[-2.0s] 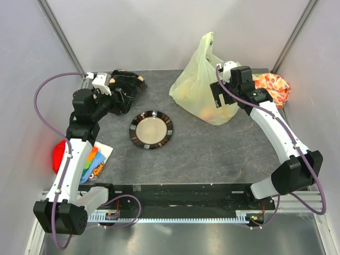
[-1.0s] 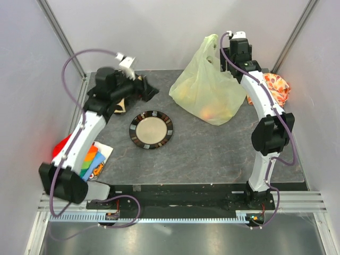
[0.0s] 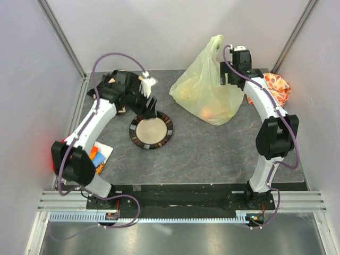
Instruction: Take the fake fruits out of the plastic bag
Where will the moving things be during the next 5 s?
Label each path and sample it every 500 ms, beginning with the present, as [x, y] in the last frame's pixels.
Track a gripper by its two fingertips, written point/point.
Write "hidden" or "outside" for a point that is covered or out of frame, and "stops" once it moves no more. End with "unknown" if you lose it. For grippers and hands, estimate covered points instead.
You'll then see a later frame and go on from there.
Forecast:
dark-rimmed plate: [151, 130] [151, 130] [151, 130] [152, 129] [152, 129] [152, 129] [152, 128] [153, 126] [161, 140] [168, 151] [168, 151]
robot's left gripper: [147, 109]/[156, 117] [138, 145]/[140, 154] [142, 147]/[143, 153] [145, 148]/[145, 148] [151, 158]/[151, 158] [150, 149]/[150, 160] [152, 145]/[152, 152] [155, 142]/[155, 142] [164, 159]/[164, 159] [169, 172]/[166, 186] [181, 71]/[192, 86]
robot's right gripper: [225, 80]/[242, 79] [224, 82]/[242, 80] [225, 85]/[243, 83] [225, 89]/[242, 87] [224, 91]/[242, 89] [224, 92]/[242, 90] [224, 93]/[242, 91] [224, 93]/[242, 91] [225, 93]/[242, 91] [226, 91]/[244, 89] [231, 65]/[250, 66]

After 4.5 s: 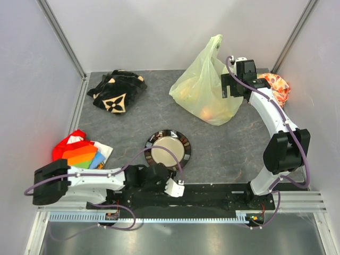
pale green plastic bag: [207, 89] [207, 89] [208, 89] [209, 89] [206, 89] [207, 93] [205, 95] [201, 101] [199, 96] [199, 96] [198, 107]
slim yellow mango: hidden hidden hidden hidden hidden hidden [212, 89] [210, 93] hidden hidden [207, 96]
plump yellow mango: [184, 92] [184, 92] [184, 92] [184, 92] [184, 92] [184, 92] [183, 93] hidden hidden hidden [181, 101]
orange peach: [208, 113] [208, 113] [208, 113] [208, 113] [208, 114] [206, 116] [205, 116] [204, 120] [202, 120] [202, 119] [202, 116]
robot's left gripper: [170, 172]/[167, 184] [181, 87]/[190, 103] [192, 45]/[206, 52] [213, 59]/[213, 59] [173, 68]/[173, 68] [171, 87]/[178, 94] [167, 75]/[178, 82] [137, 62]/[150, 65] [157, 83]/[171, 86] [179, 75]/[179, 75] [165, 104]/[165, 104]
robot's right gripper: [225, 93]/[243, 91] [232, 65]/[252, 66] [223, 78]/[240, 78] [225, 78]/[236, 78] [230, 79]/[230, 79] [232, 97]/[243, 96] [203, 74]/[210, 74] [156, 114]/[163, 109] [196, 94]/[207, 91] [196, 99]/[206, 97] [217, 123]/[225, 121]

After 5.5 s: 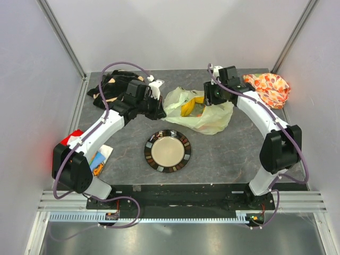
pale green plastic bag: [198, 110] [197, 110] [196, 108] [199, 103] [199, 101] [199, 100] [198, 99] [198, 99] [198, 99] [198, 101] [198, 105]
large banana bunch: [190, 107] [189, 107] [189, 103] [196, 91] [205, 93] [181, 125] [165, 142] [163, 141] stops
robot's left gripper: [166, 115]/[166, 115] [164, 112]/[164, 112] [166, 110]/[166, 110] [173, 96]/[173, 96] [170, 83]/[180, 85] [123, 70]/[137, 73] [108, 85]/[123, 87] [110, 85]/[124, 87] [112, 85]/[126, 87] [128, 78]/[141, 81] [168, 82]/[181, 88]
robot's right gripper: [203, 103]/[211, 101] [185, 107]/[196, 106] [188, 99]/[191, 99] [204, 90]/[204, 90] [216, 86]/[216, 85] [171, 123]/[171, 123] [165, 134]/[165, 134] [162, 133]/[162, 133] [162, 140]/[162, 130] [175, 106]/[182, 91] [196, 101]/[204, 95]

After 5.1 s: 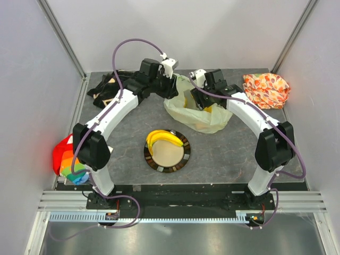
pale green plastic bag: [198, 106] [192, 114] [192, 113] [193, 110] [193, 110] [197, 107] [196, 106] [197, 103] stops
slim yellow mango: hidden [194, 106] [193, 107] [192, 103] [194, 102] [192, 92] [185, 112] [171, 143] [168, 146] stops
plump yellow mango: [182, 105] [177, 112] [178, 111] [179, 109] [179, 108] [180, 106] hidden [181, 106] stops
robot's left gripper: [173, 91]/[177, 93] [160, 117]/[160, 117] [164, 108]/[164, 108] [166, 104]/[166, 104] [166, 102]/[166, 102] [168, 95]/[168, 95] [155, 75]/[170, 82] [135, 71]/[152, 81] [123, 80]/[140, 87] [121, 82]/[137, 89] [123, 84]/[139, 91]
robot's right gripper: [197, 106]/[205, 101] [201, 122]/[209, 116] [196, 112]/[203, 105] [192, 102]/[195, 96] [196, 103]/[198, 100] [196, 86]/[198, 82] [187, 114]/[188, 109] [172, 143]/[173, 138] [168, 148]/[171, 144] [168, 150]/[171, 146] [168, 149]/[174, 141]

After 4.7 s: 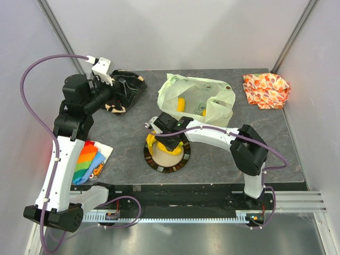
pale green plastic bag: [197, 103] [197, 103] [197, 103] [196, 105] [193, 110] [189, 115] [185, 113] [183, 111] [186, 106] stops
plump yellow mango: [181, 106] [181, 106] hidden [181, 106] [179, 108] [177, 112] [173, 110] [172, 108] [178, 101] [174, 98] [171, 128]
small banana bunch: [207, 114] [207, 114] [207, 114] [207, 118] [206, 118] [207, 114] [202, 112] [200, 111] [200, 110] hidden hidden
orange peach: hidden hidden [198, 128] [199, 127] [199, 125] [197, 123] [192, 123] [189, 123] stops
robot's left gripper: [121, 83]/[137, 90] [125, 84]/[140, 91] [141, 83]/[154, 89] [164, 88]/[175, 92] [166, 104]/[166, 104] [157, 117]/[157, 117] [157, 104]/[157, 104] [157, 100]/[157, 100] [156, 93]/[156, 93] [152, 81]/[164, 86] [135, 79]/[149, 85]
robot's right gripper: [169, 149]/[171, 145] [166, 149]/[174, 139] [182, 108]/[192, 101] [194, 116]/[202, 112] [196, 121]/[203, 116] [192, 118]/[199, 113] [174, 115]/[184, 113] [167, 110]/[172, 110] [184, 100]/[189, 97] [188, 97]/[192, 91] [172, 147]/[171, 139]

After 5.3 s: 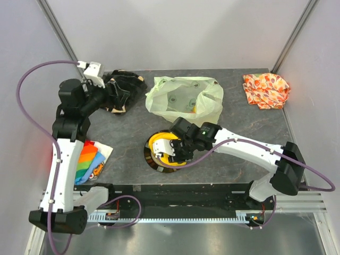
pale green plastic bag: [185, 103] [185, 103] [185, 103] [185, 103] [185, 103] [184, 106] [181, 113] [185, 111] [187, 109] [191, 103] [189, 101]
small banana bunch: [198, 112] [198, 112] [198, 112] [198, 112] hidden hidden [200, 115] hidden [197, 109] [192, 96] [192, 79]
robot's left gripper: [115, 88]/[129, 92] [112, 91]/[125, 94] [115, 90]/[127, 93] [117, 90]/[129, 92] [141, 95]/[153, 99] [156, 102]/[157, 102] [152, 119]/[152, 119] [156, 107]/[156, 107] [158, 106]/[158, 106] [163, 89]/[163, 89] [165, 85]/[165, 85]
robot's right gripper: [178, 162]/[177, 154] [178, 160]/[177, 153] [180, 156]/[178, 149] [188, 159]/[183, 145] [191, 119]/[196, 104] [188, 111]/[194, 105] [203, 132]/[208, 126] [196, 111]/[202, 106] [199, 115]/[204, 111] [192, 95]/[197, 92] [193, 78]/[197, 77]

